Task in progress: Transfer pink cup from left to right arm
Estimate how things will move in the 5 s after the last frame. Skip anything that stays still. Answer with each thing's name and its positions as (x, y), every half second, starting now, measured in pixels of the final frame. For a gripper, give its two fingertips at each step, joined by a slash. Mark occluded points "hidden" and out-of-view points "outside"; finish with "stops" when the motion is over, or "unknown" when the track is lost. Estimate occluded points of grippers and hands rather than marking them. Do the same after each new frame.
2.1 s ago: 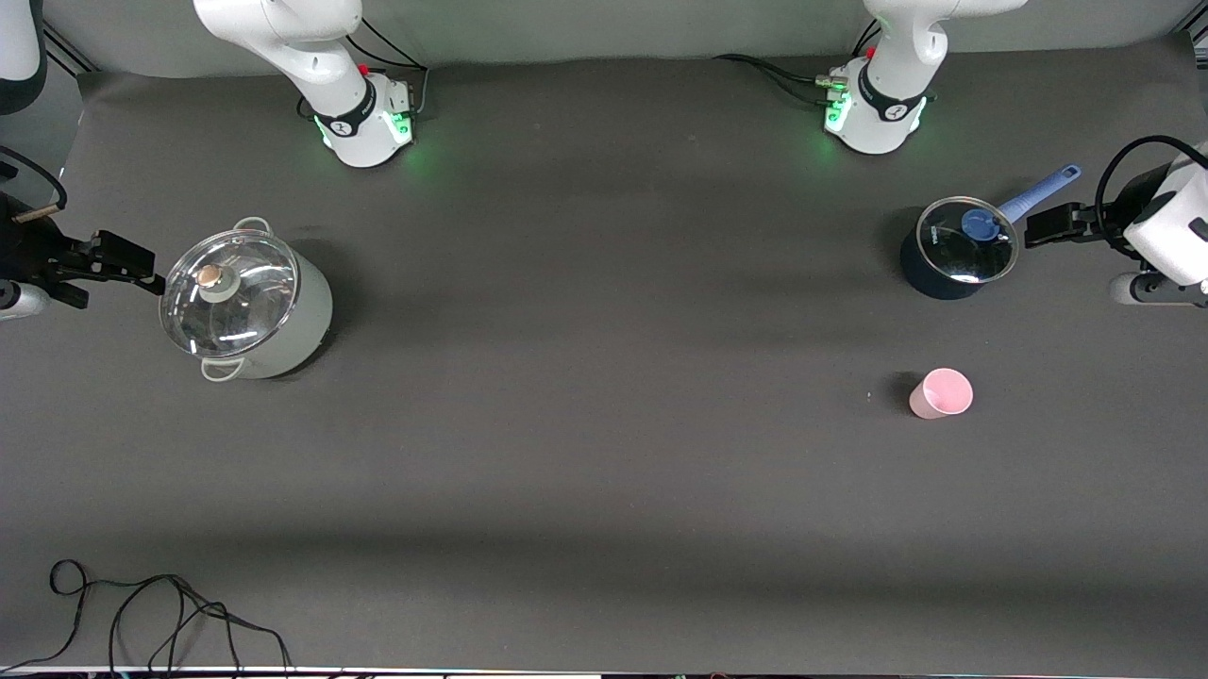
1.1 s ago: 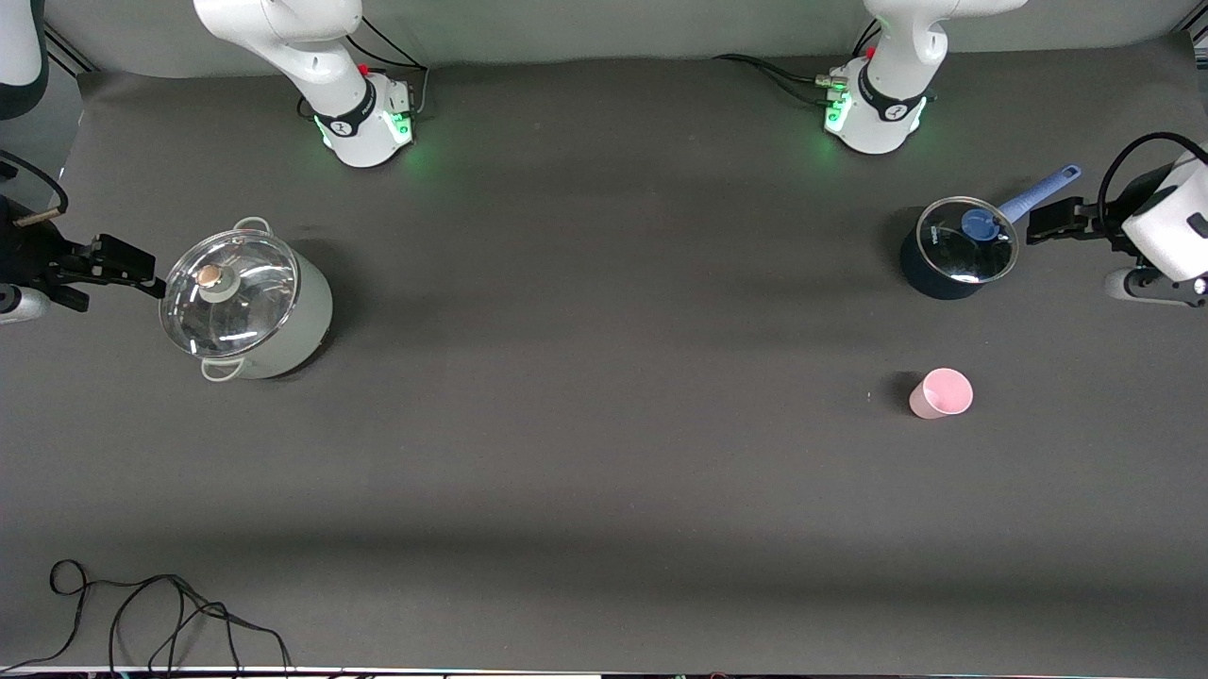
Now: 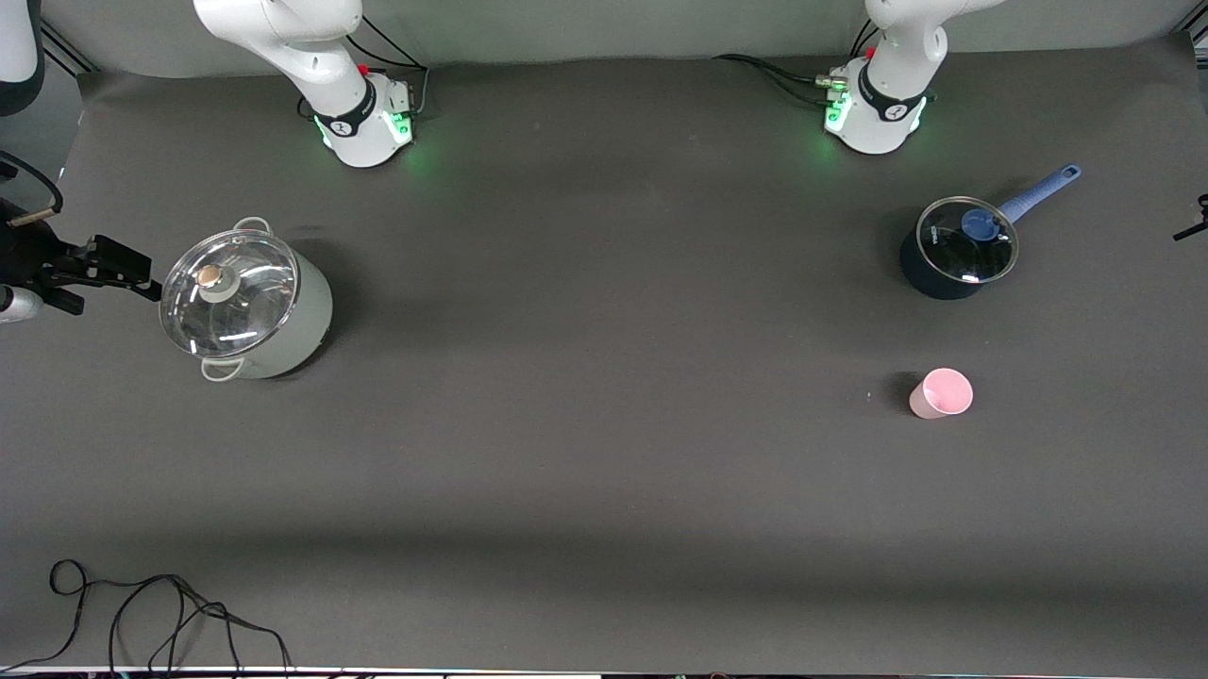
pink cup: (942, 394) (942, 394) (942, 394) (942, 394) (942, 394) (942, 394) (942, 394) (941, 396) (934, 400) (902, 408) (820, 432)
robot's left gripper: (1181, 240)/outside (1164, 272)/(1188, 340) (1096, 312)/(1110, 371) (1016, 340)/(1028, 390) (966, 351)/(979, 399) (951, 363)/(967, 411) (934, 374)/(950, 422) (920, 382)/(936, 431) (909, 391)/(920, 425) (887, 391)/(895, 426) (802, 415)/(809, 452)

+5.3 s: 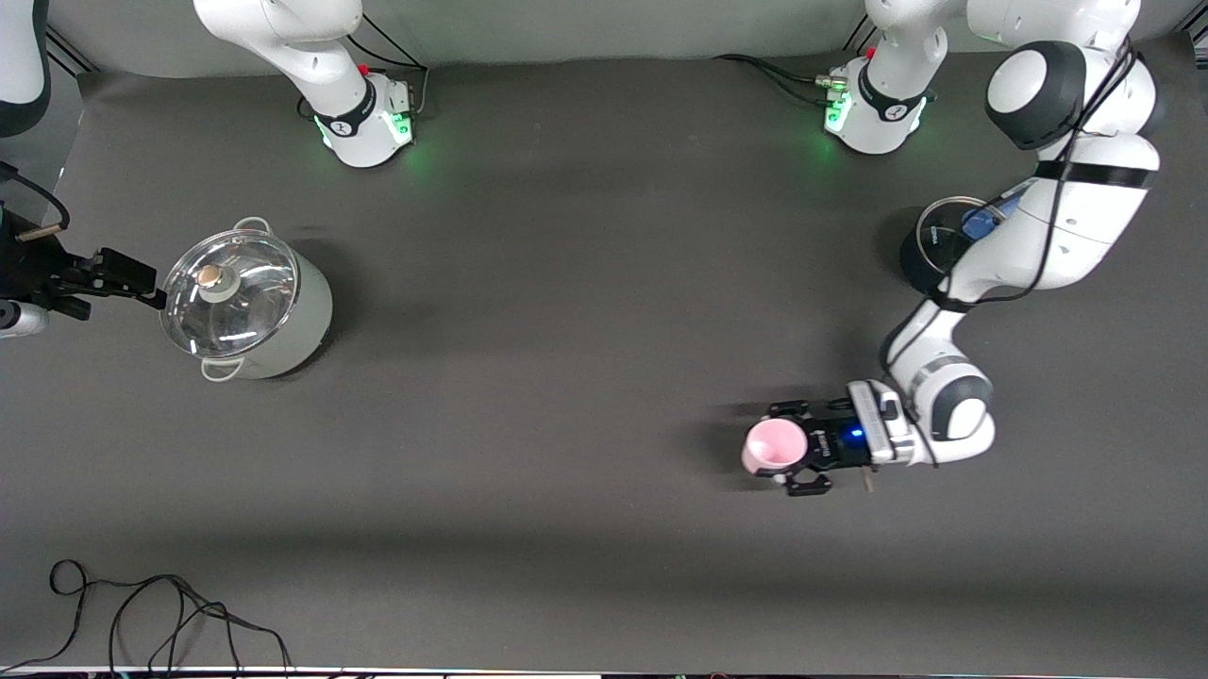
pink cup: (774, 445) (699, 431) (624, 417) (549, 404) (506, 366) (462, 329) (441, 312) stops
robot's left gripper: (744, 434)/(753, 473) (666, 455)/(680, 497) (604, 436)/(623, 482) (523, 399)/(545, 444) (451, 339)/(476, 382) (425, 320)/(450, 360) (415, 313)/(442, 352) stops
robot's right gripper: (91, 312)/(161, 302) (91, 311)/(161, 304) (129, 291)/(195, 306) (185, 305)/(234, 343) (212, 306)/(251, 348) (305, 309)/(343, 356) (347, 282)/(393, 326) (361, 269)/(410, 313) (391, 277)/(443, 319) (392, 274)/(441, 313) (409, 286)/(428, 300)

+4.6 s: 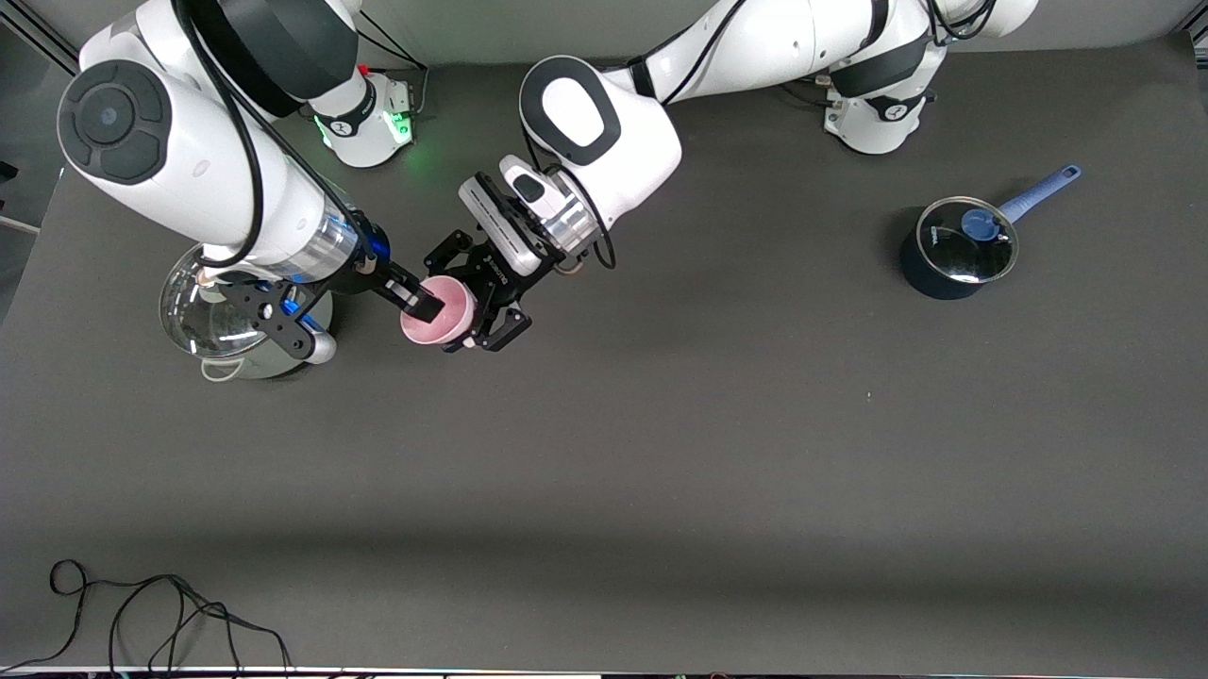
pink cup: (438, 309) (436, 308) (437, 309) (434, 316) (385, 354) (220, 416) (66, 412) (132, 434) (198, 456) (230, 467) (237, 469)
robot's left gripper: (414, 312)/(441, 353) (413, 311)/(440, 351) (413, 311)/(440, 351) (415, 310)/(453, 364) (423, 323)/(463, 378) (469, 389)/(503, 448) (543, 427)/(560, 492) (627, 390)/(629, 453) (761, 312)/(745, 374) (849, 216)/(841, 288) (881, 158)/(919, 226)
robot's right gripper: (398, 279)/(437, 310) (416, 290)/(422, 295) (418, 292)/(419, 293) (416, 296)/(417, 297) (371, 335)/(372, 336) (179, 405)/(180, 406) (11, 401)/(12, 401) (132, 454)/(133, 454) (185, 462)/(187, 461) (204, 474)/(206, 474) (210, 478)/(213, 477)

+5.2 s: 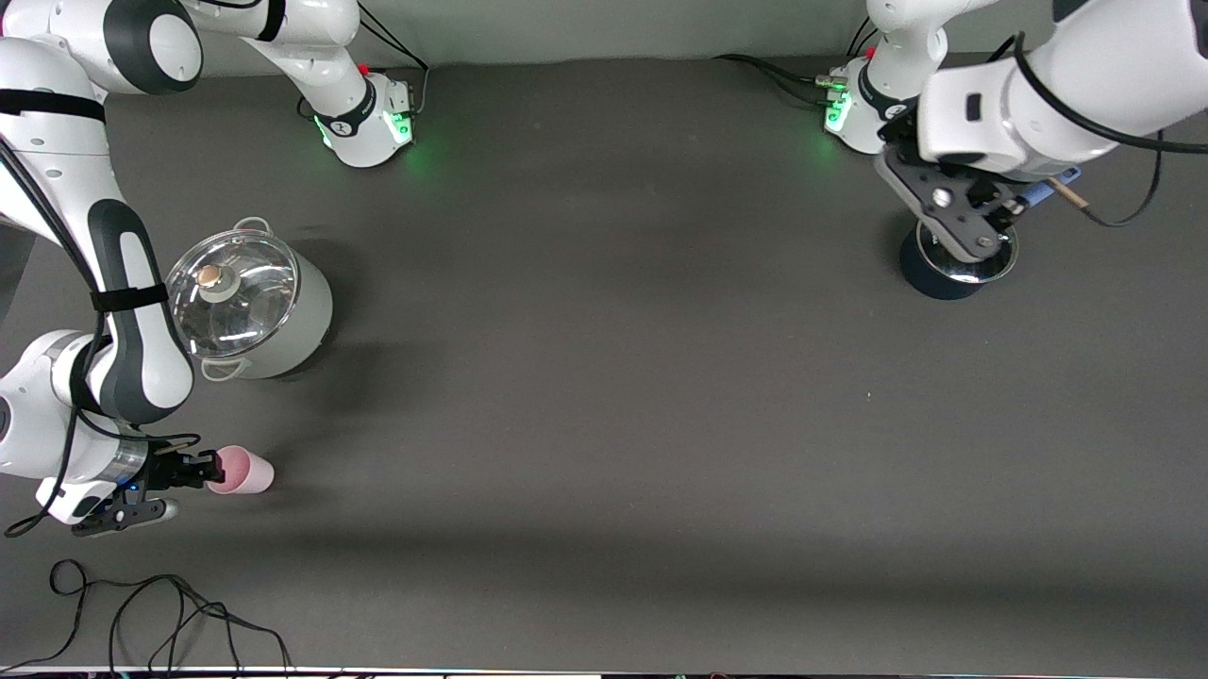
robot's left gripper: (886, 163)/(940, 221) (927, 189)/(998, 226) (963, 207)/(1041, 234) (1039, 223)/(1126, 242) (1048, 232)/(1136, 251) (1016, 239)/(1098, 258) (979, 245)/(1059, 261) (979, 239)/(1060, 253) (980, 250)/(1061, 264) (985, 252)/(1066, 266) (994, 272)/(1072, 287)
robot's right gripper: (201, 481)/(219, 476) (149, 472)/(203, 459) (62, 400)/(129, 396) (69, 338)/(136, 338) (76, 321)/(143, 320) stops

